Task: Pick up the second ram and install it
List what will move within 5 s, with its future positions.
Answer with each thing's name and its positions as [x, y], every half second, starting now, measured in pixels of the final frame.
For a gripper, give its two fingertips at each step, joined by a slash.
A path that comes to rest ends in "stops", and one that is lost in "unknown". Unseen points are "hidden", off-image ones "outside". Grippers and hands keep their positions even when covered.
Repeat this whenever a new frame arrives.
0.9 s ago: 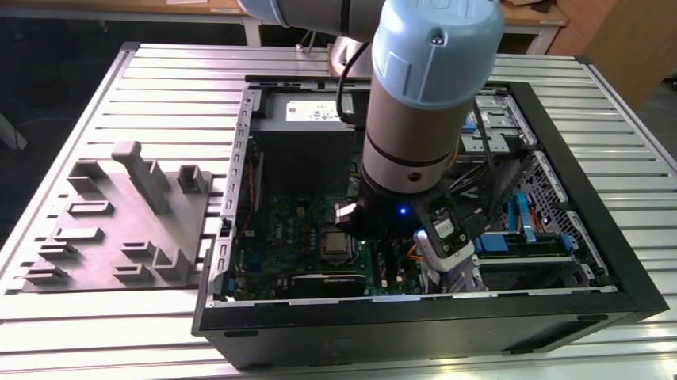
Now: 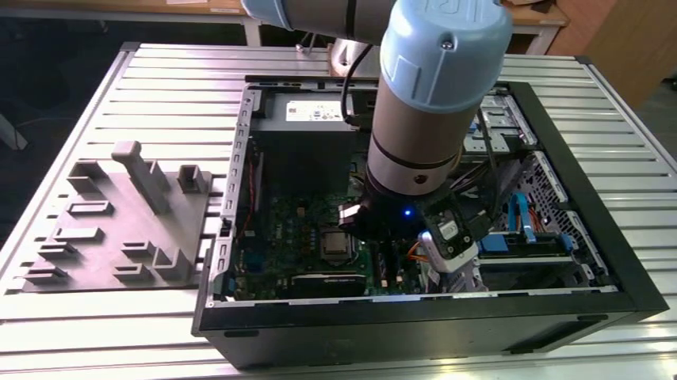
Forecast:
gripper: [384, 250]/[384, 250] [383, 251]/[383, 251] [383, 252]/[383, 252] [383, 253]/[383, 253] [383, 253]/[383, 253] [383, 253]/[383, 253] [384, 248]/[384, 248] [386, 244]/[386, 244] [386, 244]/[386, 244] [385, 239]/[385, 239] [384, 229]/[383, 229]

